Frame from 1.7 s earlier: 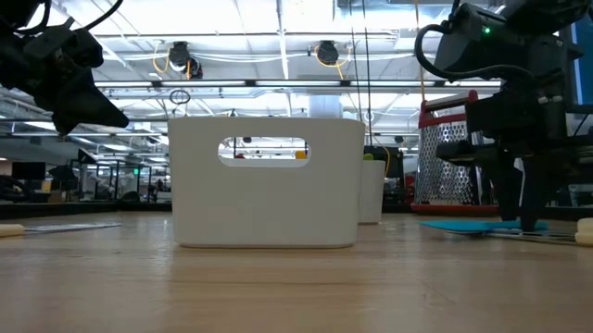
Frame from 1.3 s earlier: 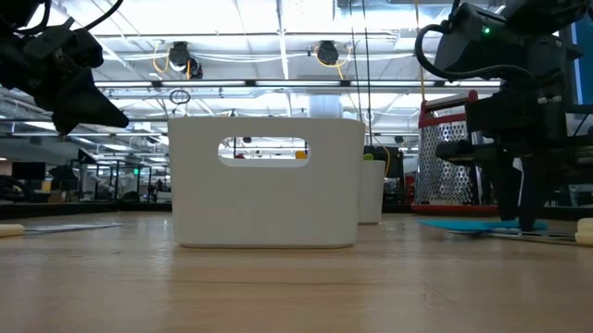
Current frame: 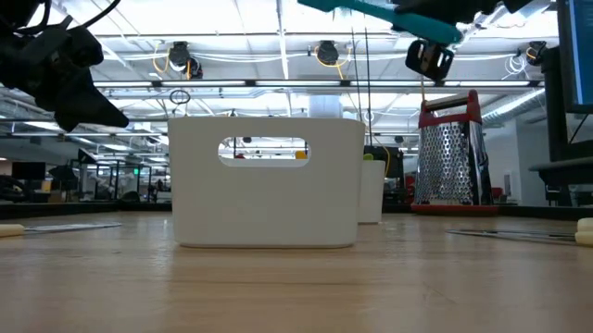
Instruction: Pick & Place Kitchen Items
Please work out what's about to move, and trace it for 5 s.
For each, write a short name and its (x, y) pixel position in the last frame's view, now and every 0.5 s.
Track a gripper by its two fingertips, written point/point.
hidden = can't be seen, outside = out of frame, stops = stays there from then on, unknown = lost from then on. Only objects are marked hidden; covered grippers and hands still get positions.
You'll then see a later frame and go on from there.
teal silicone spatula: (380, 14) (353, 48) (337, 94) hidden hidden hidden hidden hidden hidden hidden hidden
robot's right gripper: (393, 42)/(392, 48) (354, 53)/(356, 59) (339, 103)/(341, 107) (328, 134)/(331, 138) (326, 146)/(333, 154) (320, 138)/(332, 154) (325, 107)/(333, 121) (416, 102)/(431, 112) (522, 94)/(538, 105) (536, 97)/(559, 108) (555, 112)/outside

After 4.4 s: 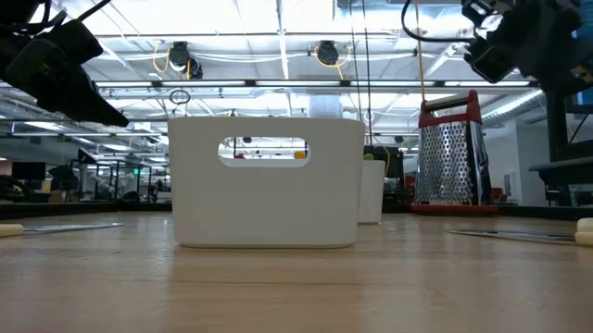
knife with cream handle: (580, 227) (580, 227) (580, 227) (580, 227) (580, 227) (580, 227) (580, 227) (580, 227) (580, 227) (580, 227) (567, 217)
robot's left gripper: (129, 123)/(128, 122) (129, 123)/(128, 122) (131, 122)/(131, 122) (131, 120)/(130, 120) (135, 84)/(132, 84) (126, 75)/(122, 75) stops
robot's right gripper: (527, 96)/(544, 108) (558, 106)/outside (535, 146)/outside (546, 182)/outside (534, 186)/outside (542, 189)/outside (565, 216)/outside (558, 241)/outside (565, 264)/outside (591, 278)/outside (555, 259)/(566, 262)

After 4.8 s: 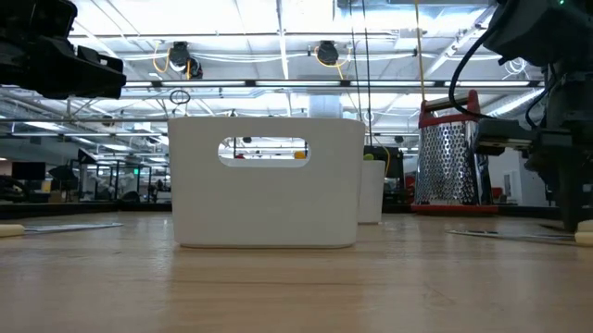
knife with cream handle: (580, 228) (547, 201) (475, 151) (427, 93) (380, 36) (320, 8) (295, 23) (299, 53) (302, 83) (306, 111) (298, 135)
robot's right gripper: (571, 272)/(583, 275) (527, 229)/(537, 233) (464, 178)/(471, 182) (416, 127)/(421, 132) (373, 55)/(375, 61) outside outside (273, 32)/(279, 38) (287, 78)/(294, 84) (291, 110)/(298, 116) (273, 144)/(279, 150)

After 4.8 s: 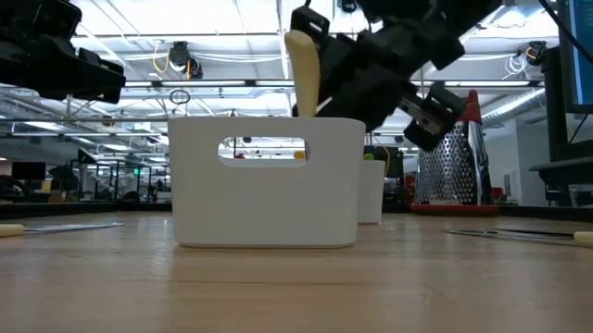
knife with cream handle: (309, 128) (282, 147) (255, 165) (250, 169) stops
knife with cream handle: (570, 234) (570, 234) (570, 234) (570, 234) (570, 234) (570, 234) (570, 234) (570, 234) (570, 234) (582, 233) (587, 232)
robot's left gripper: (123, 80)/(119, 79) (122, 82)/(119, 81) (122, 82)/(119, 81) (122, 82)/(119, 81) (123, 82)/(119, 81) (123, 82)/(119, 81) (123, 82)/(119, 81) (123, 82)/(119, 81) (123, 82)/(119, 81) (123, 94)/(119, 93) (123, 94)/(119, 93)
robot's right gripper: (292, 135)/(299, 141) (268, 146)/(278, 156) (259, 133)/(276, 151) (287, 41)/(295, 51) (539, 39)/(541, 40) outside outside outside outside outside outside

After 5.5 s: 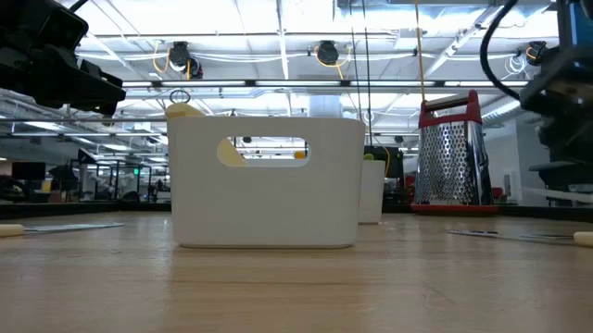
knife with cream handle: (586, 197) (503, 126) (416, 64) (346, 20) (310, 11) (292, 19) (286, 50) (293, 94) (289, 126) (275, 150) (263, 169)
robot's left gripper: (123, 95)/(119, 93) (123, 95)/(119, 93) (123, 95)/(119, 93) (123, 94)/(119, 93) (123, 95)/(119, 94) (123, 95)/(119, 94) (122, 98)/(118, 97) (119, 106)/(115, 105) (119, 105)/(115, 104) (120, 102)/(116, 101) (125, 84)/(122, 82)
robot's right gripper: outside (510, 150)/(525, 161) (392, 64)/(397, 76) outside outside outside outside (254, 40)/(265, 49) (265, 103)/(279, 113) (257, 105)/(275, 121) (263, 60)/(273, 74)

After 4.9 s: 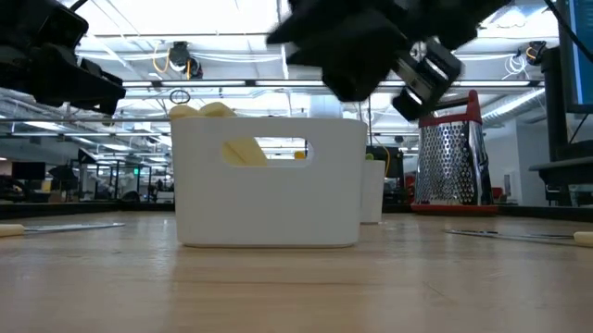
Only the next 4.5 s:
robot's left gripper: (123, 92)/(119, 91) (133, 73)/(130, 70) (145, 35)/(143, 30) (171, 24)/(170, 19) (146, 54)/(147, 48) (57, 72)/(61, 65) outside (5, 114)/(12, 111) (35, 112)/(41, 108) (7, 145)/(14, 142)
robot's right gripper: (264, 74)/(278, 90) (305, 49)/(307, 56) (377, 57)/(377, 57) (432, 69)/(431, 69) (451, 63)/(451, 63) (448, 32)/(448, 32) (451, 28)/(451, 28) (473, 41)/(473, 41) (467, 63)/(467, 63) (460, 82)/(460, 82)

